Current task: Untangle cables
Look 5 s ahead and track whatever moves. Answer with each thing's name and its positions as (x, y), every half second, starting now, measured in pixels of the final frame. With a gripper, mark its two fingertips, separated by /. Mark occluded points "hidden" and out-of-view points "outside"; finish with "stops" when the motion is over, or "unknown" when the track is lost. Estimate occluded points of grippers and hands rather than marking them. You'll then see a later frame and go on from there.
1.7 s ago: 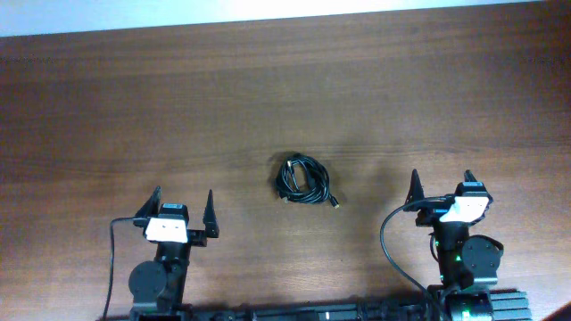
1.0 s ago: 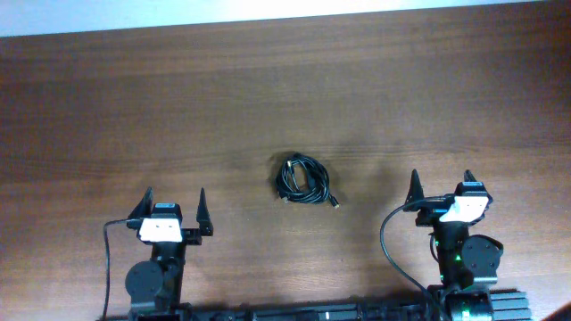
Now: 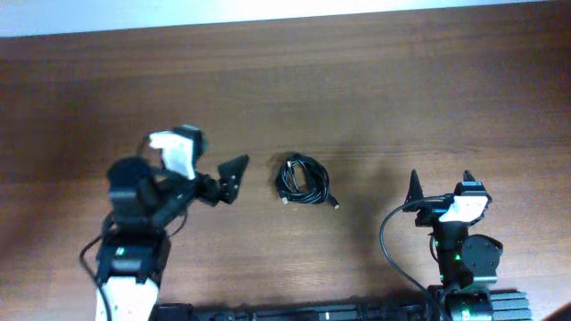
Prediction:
long black cable: (304, 179) (304, 179) (298, 184) (268, 184) (255, 180) (262, 177) (267, 192) (266, 170) (265, 151) (265, 145) (282, 152)
black cable with slim plugs: (304, 180) (304, 180) (298, 185) (268, 185) (255, 181) (262, 179) (267, 193) (266, 172) (265, 153) (265, 146) (282, 154)
black cable with wide plug: (302, 179) (302, 179) (296, 184) (266, 184) (253, 180) (260, 177) (266, 192) (265, 170) (263, 151) (264, 145) (280, 152)
robot's left gripper: (202, 142)/(241, 156) (242, 156)/(280, 168) (267, 175)/(288, 182) (215, 162)/(250, 170) (230, 202)/(244, 183) (239, 181)/(240, 180) (230, 148)/(266, 158) (250, 169)/(251, 170) (244, 148)/(245, 148) (241, 135)/(243, 135) (268, 147)/(269, 147)
robot's right gripper: (415, 171)/(462, 172) (415, 171)/(462, 172) (415, 171)/(462, 172) (415, 171)/(462, 172) (415, 171)/(462, 172) (415, 171)/(462, 172) (415, 171)/(462, 172) (415, 171)/(462, 172) (401, 172)/(427, 175) (351, 162)/(365, 148) (304, 137)/(308, 137)

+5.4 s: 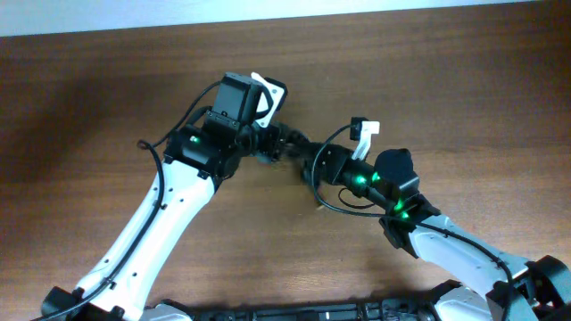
long black cable: (296, 157) (299, 165) (303, 166) (307, 168) (307, 172) (306, 177) (296, 173) (294, 169) (287, 169) (268, 162) (274, 161)
black cable with slim plugs: (296, 159) (300, 166) (304, 169) (308, 170) (307, 174) (306, 179) (296, 174) (294, 170) (287, 170) (268, 162) (274, 163)
black cable with wide plug: (294, 156) (297, 164) (302, 165) (305, 167) (304, 172) (304, 176) (294, 173) (292, 169) (285, 169) (266, 162) (272, 163)
robot's left gripper: (257, 122)/(283, 133) (258, 130)/(289, 149) (285, 144)/(287, 146) (291, 147)/(297, 156) (263, 147)/(263, 147) (275, 161)/(275, 161) (270, 161)/(270, 161) (267, 157)/(277, 154) (257, 186)/(280, 175) (246, 175)/(246, 175) (257, 179)/(257, 179)
robot's right gripper: (305, 145)/(305, 145) (308, 144)/(308, 144) (308, 144)/(309, 144) (307, 149)/(307, 149) (320, 161)/(321, 161) (315, 157)/(315, 158) (317, 169)/(345, 177) (310, 170)/(315, 172) (301, 173)/(301, 173) (299, 159)/(312, 165) (286, 170)/(298, 171)

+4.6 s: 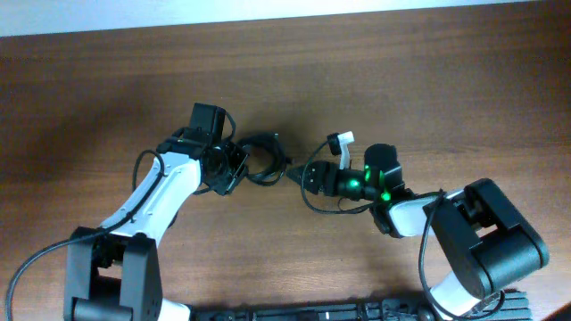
long black cable: (262, 160) (279, 162) (273, 136) (279, 135) (285, 138) (276, 129) (298, 127) (279, 132) (297, 151) (306, 175) (298, 169)
black cable with slim plugs: (262, 160) (278, 164) (273, 138) (279, 137) (285, 140) (276, 132) (297, 132) (278, 139) (292, 163) (299, 188) (294, 181)
black cable with wide plug: (261, 160) (276, 164) (271, 135) (277, 134) (283, 137) (275, 129) (295, 131) (276, 137) (290, 163) (296, 188) (291, 180)
robot's left gripper: (245, 172)/(245, 172) (261, 179)/(261, 179) (253, 135)/(254, 135) (249, 134)/(249, 134) (264, 136)/(265, 136) (253, 126)/(253, 126) (289, 147)/(289, 147) (252, 131)/(253, 131) (286, 155)/(286, 156) (290, 195)/(290, 196) (287, 157)/(287, 157)
robot's right gripper: (289, 172)/(300, 175) (300, 156)/(309, 158) (323, 159)/(331, 165) (352, 113)/(367, 112) (322, 166)/(339, 153) (287, 160)/(287, 160) (300, 113)/(300, 113) (276, 137)/(290, 136) (284, 111)/(295, 114) (369, 59)/(376, 70) (371, 108)/(385, 115)

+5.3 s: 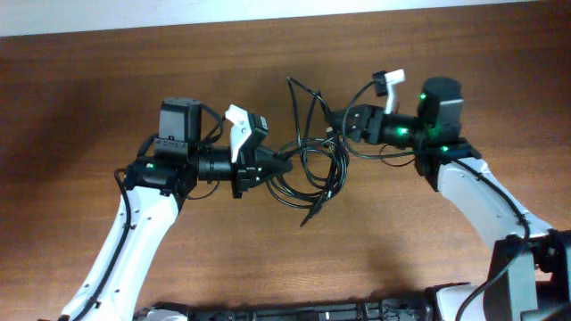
long black cable: (312, 156) (310, 156) (297, 152) (282, 147) (271, 144) (264, 142) (265, 142) (279, 153) (260, 154) (219, 128) (243, 127)
black cable with slim plugs: (310, 173) (303, 165) (294, 160) (284, 155) (277, 152) (272, 151) (272, 152) (280, 159) (278, 157) (282, 142) (293, 152)
black cable with wide plug: (308, 173) (301, 164) (288, 156) (275, 147) (264, 141) (255, 138) (256, 141) (276, 159) (254, 162) (213, 133) (237, 134)
robot's left gripper: (290, 164)/(291, 165) (295, 147)/(295, 147) (277, 137)/(277, 137) (238, 121)/(243, 117) (223, 152)/(258, 138) (179, 132)/(213, 106) (167, 141)/(198, 111) (194, 146)/(226, 120) (241, 133)/(241, 133) (158, 120)/(158, 120) (164, 140)/(200, 117)
robot's right gripper: (330, 116)/(339, 117) (326, 129)/(327, 129) (370, 99)/(375, 101) (373, 104)/(387, 108) (322, 136)/(338, 137) (272, 120)/(296, 101) (250, 99)/(253, 96) (276, 106)/(276, 106) (362, 98)/(362, 98) (468, 99)/(471, 101) (285, 109)/(306, 113)

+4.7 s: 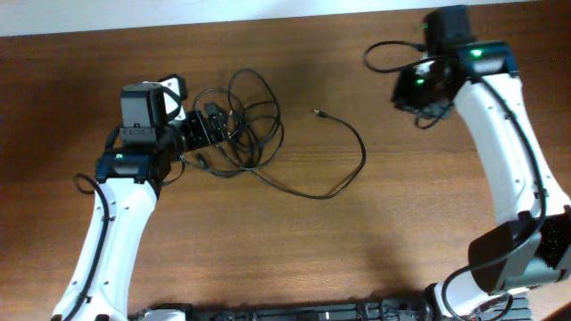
long black cable: (243, 127) (243, 127) (266, 120) (274, 127) (279, 131) (292, 101) (363, 106) (415, 142) (423, 160) (440, 146) (489, 109)
black cable with slim plugs: (293, 152) (293, 152) (299, 153) (309, 159) (312, 161) (294, 154) (294, 148) (303, 146) (303, 146) (317, 146) (352, 145)
black cable with wide plug: (237, 134) (237, 134) (259, 134) (268, 144) (273, 147) (230, 136) (219, 125) (232, 122) (232, 122) (235, 121) (243, 118)
robot's left gripper: (192, 126)/(230, 115) (164, 141)/(200, 118) (174, 144)/(208, 122) (232, 123)/(251, 104) (252, 140)/(271, 108) (228, 103)/(228, 103) (143, 140)/(150, 110) (151, 139)/(166, 106) stops
robot's right gripper: (400, 102)/(410, 106) (250, 111)/(266, 116) (259, 103)/(259, 103) (261, 111)/(261, 111) (274, 101)/(275, 101) (304, 96)/(305, 96) outside (434, 88)/(458, 101) (475, 157)/(499, 161) (530, 146)/(530, 146) outside

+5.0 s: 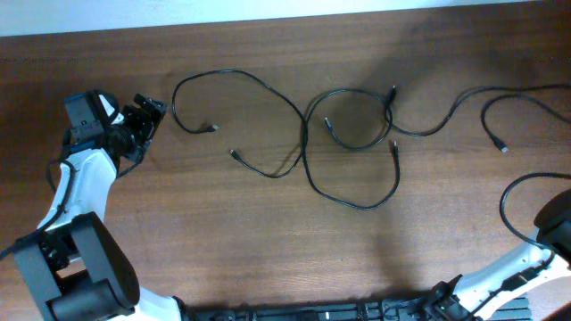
long black cable: (489, 109) (489, 109) (423, 116) (510, 82) (513, 67) (516, 52) (517, 46) (516, 52) stops
black cable with slim plugs: (352, 145) (352, 145) (346, 152) (346, 152) (346, 152) (346, 152) (346, 152) (346, 152) (346, 152) (350, 140) (381, 73)
black cable with wide plug: (243, 118) (243, 118) (243, 118) (243, 118) (243, 118) (243, 118) (243, 118) (243, 118) (243, 118) (245, 115) (252, 103)
robot's right gripper: outside (409, 120)/(424, 146) (399, 133)/(400, 133) (549, 43)/(550, 43) (488, 136)/(500, 165) (535, 97)/(535, 97) (492, 57)/(494, 58) (316, 122)/(347, 121) (280, 137)/(303, 133) (292, 139)/(297, 139) outside

